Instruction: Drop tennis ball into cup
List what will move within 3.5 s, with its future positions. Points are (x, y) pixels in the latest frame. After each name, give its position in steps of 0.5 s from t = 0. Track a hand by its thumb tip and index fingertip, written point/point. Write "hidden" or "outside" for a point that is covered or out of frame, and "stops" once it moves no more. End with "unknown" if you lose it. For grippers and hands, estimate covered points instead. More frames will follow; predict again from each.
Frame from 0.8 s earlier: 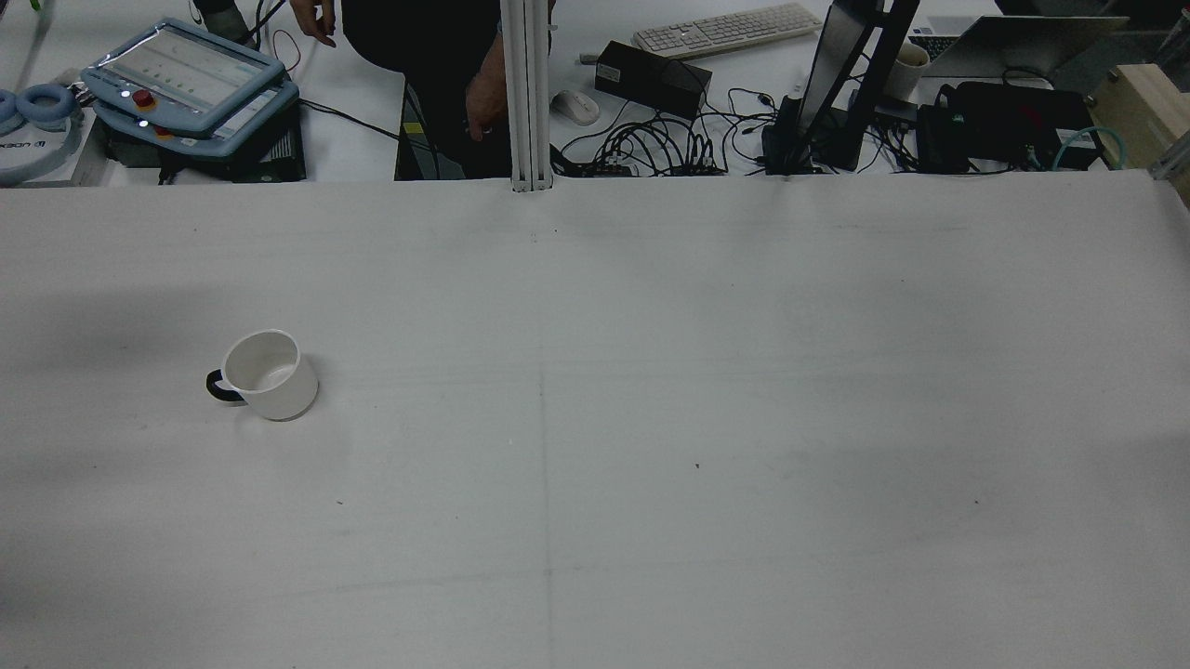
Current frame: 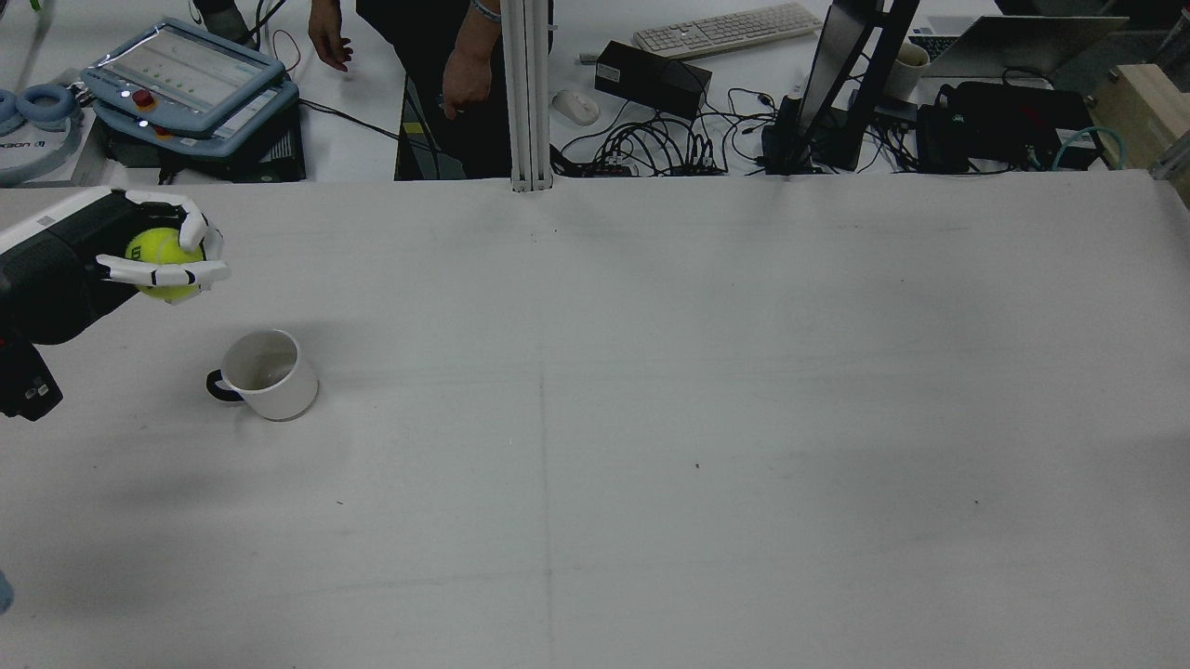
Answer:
yellow tennis ball: (166, 264) (187, 280) (209, 295) (230, 312) (246, 333) (263, 353) (272, 368) (270, 372)
robot hand: (227, 271)/(190, 245) (247, 292)/(211, 262) (266, 313)/(232, 278) (281, 330)/(250, 287) (271, 327)/(256, 262) (261, 324)/(262, 236) (240, 303)/(250, 201) (206, 260)/(212, 158)
human hand on the left: (348, 43)/(351, 58) (354, 51)/(355, 65) (361, 60)/(358, 72) (366, 67)/(361, 78) stops
human hand on the right: (443, 102)/(450, 117) (451, 104)/(463, 116) (460, 105)/(476, 116) (467, 106)/(487, 115) stops

